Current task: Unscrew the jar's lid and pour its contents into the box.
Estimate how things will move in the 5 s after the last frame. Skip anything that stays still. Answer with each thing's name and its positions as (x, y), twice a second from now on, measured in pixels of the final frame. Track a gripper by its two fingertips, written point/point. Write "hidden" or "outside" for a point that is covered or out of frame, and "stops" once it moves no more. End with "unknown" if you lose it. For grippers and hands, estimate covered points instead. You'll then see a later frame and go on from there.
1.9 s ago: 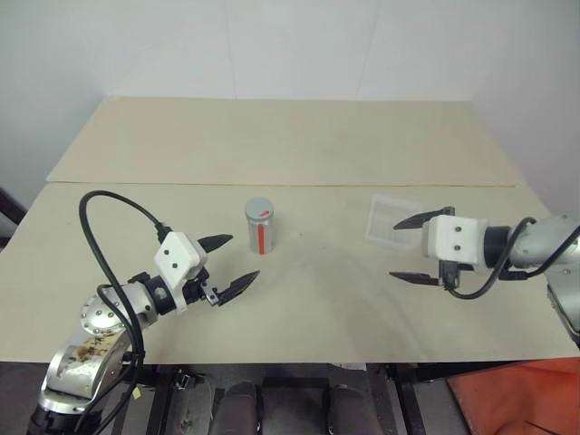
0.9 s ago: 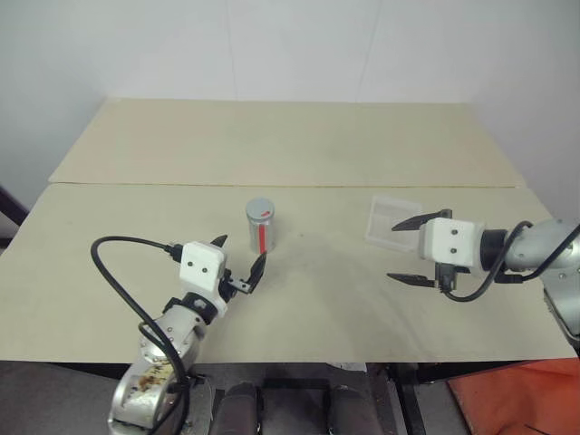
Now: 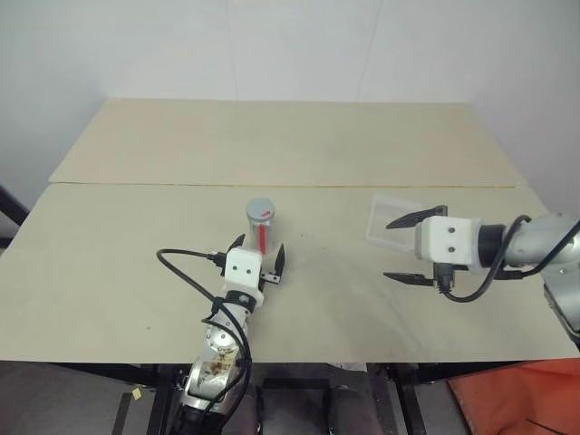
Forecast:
silver jar with red stripe: (261, 230) (261, 230) (262, 227) (261, 221) (261, 217) (265, 234) (268, 249) (268, 249) (267, 248) (275, 236) (284, 235)
grey lid with red arrow: (260, 209) (260, 209) (263, 207) (263, 201) (260, 195) (263, 213) (266, 228) (267, 229) (265, 229) (277, 217) (287, 216)
left gripper: (245, 233)/(283, 243) (244, 224)/(281, 233) (247, 220)/(277, 226) (250, 219)/(272, 222) (248, 215)/(272, 219) (252, 232)/(275, 237) (253, 246)/(283, 255) (254, 236)/(288, 246) (253, 239)/(284, 242) (262, 226)/(293, 234) (271, 224)/(302, 235)
right gripper: (385, 227)/(382, 274) (383, 223)/(378, 270) (380, 220)/(375, 266) (378, 219)/(372, 265) (374, 221)/(368, 266) (370, 225)/(364, 269) (372, 227)/(367, 272) (374, 227)/(369, 271) (373, 214)/(365, 259) (329, 183)/(304, 223) (302, 188)/(273, 225)

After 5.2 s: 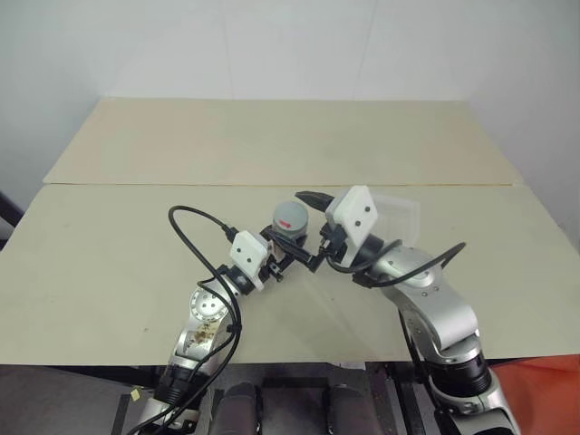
silver jar with red stripe: (287, 236) (288, 234) (291, 236) (303, 246) (307, 250) (309, 247) (305, 245) (300, 242) stops
grey lid with red arrow: (291, 217) (291, 215) (294, 217) (305, 229) (308, 233) (312, 230) (308, 227) (304, 224) stops
left gripper: (275, 225)/(305, 237) (275, 224)/(307, 235) (279, 226)/(309, 238) (290, 235)/(319, 254) (295, 238)/(325, 258) (297, 237)/(328, 255) (293, 235)/(324, 249) (288, 232)/(319, 245) (285, 230)/(315, 242) (286, 231)/(315, 245) (287, 232)/(316, 249)
right gripper: (295, 194)/(266, 230) (293, 193)/(266, 223) (292, 197)/(272, 223) (296, 209)/(287, 242) (293, 215)/(297, 252) (295, 208)/(307, 251) (302, 198)/(298, 240) (304, 194)/(281, 230) (304, 196)/(275, 229) (301, 203)/(277, 230) (297, 207)/(283, 235)

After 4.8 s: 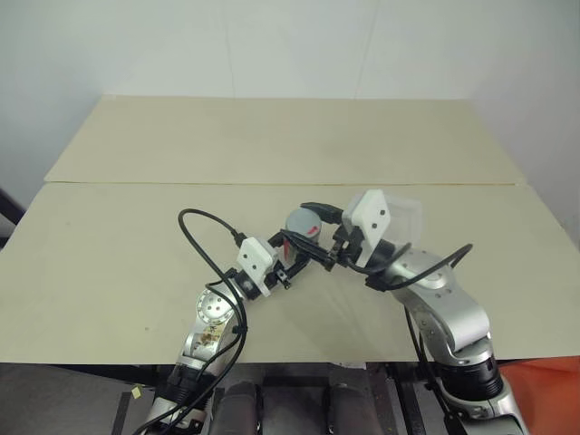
silver jar with red stripe: (299, 240) (300, 243) (300, 244) (305, 245) stops
left gripper: (286, 231)/(314, 248) (289, 232)/(318, 249) (289, 233)/(318, 249) (295, 234)/(324, 250) stops
right gripper: (300, 205)/(280, 230) (292, 210)/(287, 241) (285, 213)/(291, 246) (297, 204)/(304, 245) (299, 191)/(295, 239) (295, 188)/(281, 234) (303, 192)/(287, 236) (314, 198)/(299, 244) (323, 204)/(308, 251) (309, 194)/(293, 241) (305, 190)/(289, 236)

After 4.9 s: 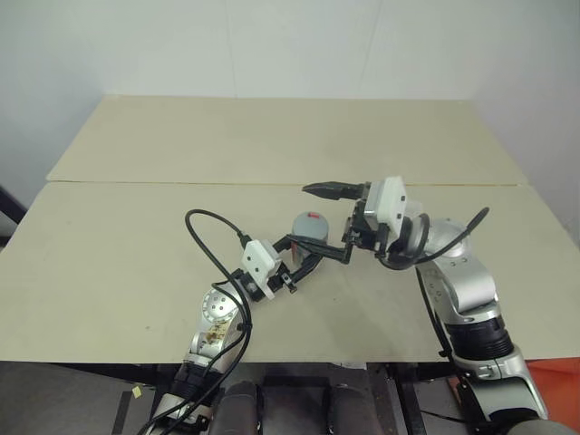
right gripper: (302, 188)/(285, 236) (317, 194)/(301, 239) (330, 189)/(313, 234) (337, 186)/(318, 231) (325, 191)/(308, 236) (314, 196)/(298, 240) (319, 201)/(304, 244) (329, 203)/(314, 246) (332, 206)/(319, 250) (323, 208)/(311, 251) (313, 208)/(302, 249)

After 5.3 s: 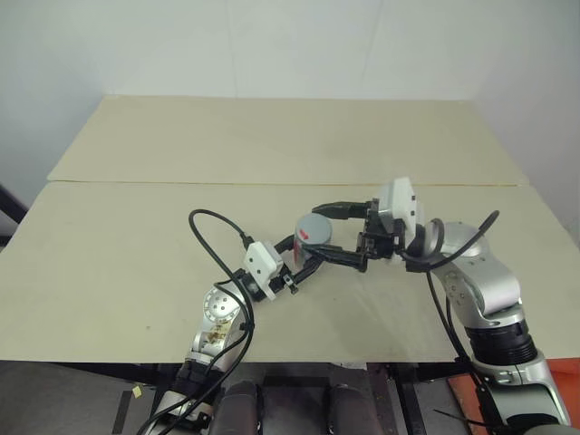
grey lid with red arrow: (314, 229) (314, 229) (314, 229) (314, 229) (314, 229) (314, 229) (314, 229) (314, 229) (320, 228) (350, 220) (380, 212)
right gripper: (312, 210)/(302, 247) (311, 211)/(302, 243) (311, 210)/(302, 241) (313, 208)/(303, 239) (316, 206)/(305, 238) (318, 205)/(307, 238) (316, 205)/(305, 243) (315, 206)/(304, 248) (320, 205)/(308, 248) (352, 201)/(336, 234) (385, 196)/(363, 220)

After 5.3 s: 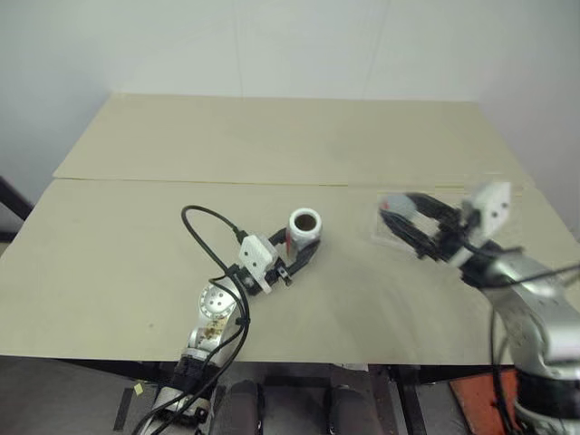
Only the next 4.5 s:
silver jar with red stripe: (303, 237) (297, 228) (294, 227) (318, 201) (356, 191) (362, 184) (359, 175) (344, 172) (353, 173) (376, 163)
grey lid with red arrow: (398, 208) (423, 258) (424, 273) stops
left gripper: (291, 227)/(321, 240) (285, 218)/(315, 230) (283, 217)/(312, 229) (307, 194)/(331, 207) (353, 175)/(364, 204) (358, 165)/(370, 196) (353, 156)/(369, 186) (335, 155)/(357, 179) (347, 156)/(363, 179) (388, 146)/(377, 172)
right gripper: (404, 194)/(380, 211) (431, 250)/(405, 258) (436, 266)/(408, 273) (459, 235)/(421, 249) (451, 232)/(411, 247) (446, 239)/(405, 253) (445, 246)/(402, 260) (440, 247)/(398, 262) (429, 248)/(389, 262) (432, 256)/(391, 270)

